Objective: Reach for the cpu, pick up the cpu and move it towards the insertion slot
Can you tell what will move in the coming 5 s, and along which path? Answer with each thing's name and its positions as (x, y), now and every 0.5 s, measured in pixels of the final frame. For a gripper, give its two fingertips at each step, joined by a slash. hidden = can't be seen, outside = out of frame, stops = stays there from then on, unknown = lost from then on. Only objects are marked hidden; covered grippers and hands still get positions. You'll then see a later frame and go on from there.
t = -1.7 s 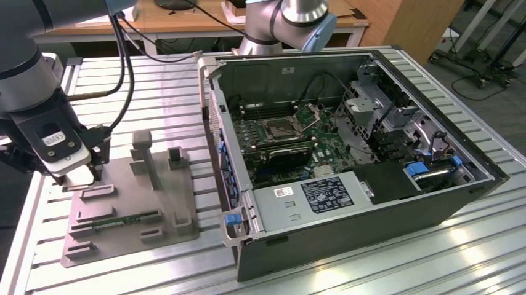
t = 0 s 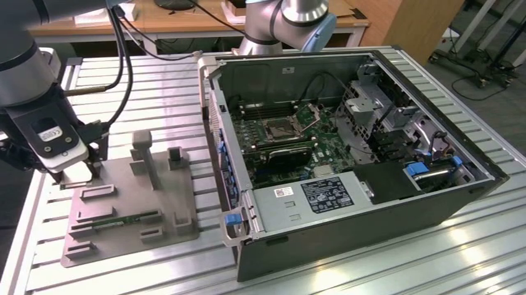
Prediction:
silver square CPU: (75, 177) (73, 175) (73, 175) (73, 174) (73, 174) (71, 173) (70, 171) (69, 169) (68, 168) (66, 165) (65, 163)
black two-finger gripper: (58, 179)/(94, 174) (57, 178)/(92, 172) (57, 178)/(92, 172) (57, 178)/(92, 171) (56, 177)/(91, 171) (55, 176)/(91, 169) (53, 174)/(90, 168) (52, 172)/(89, 166) (50, 170)/(88, 164) (48, 168)/(87, 162) (46, 165)/(85, 159)

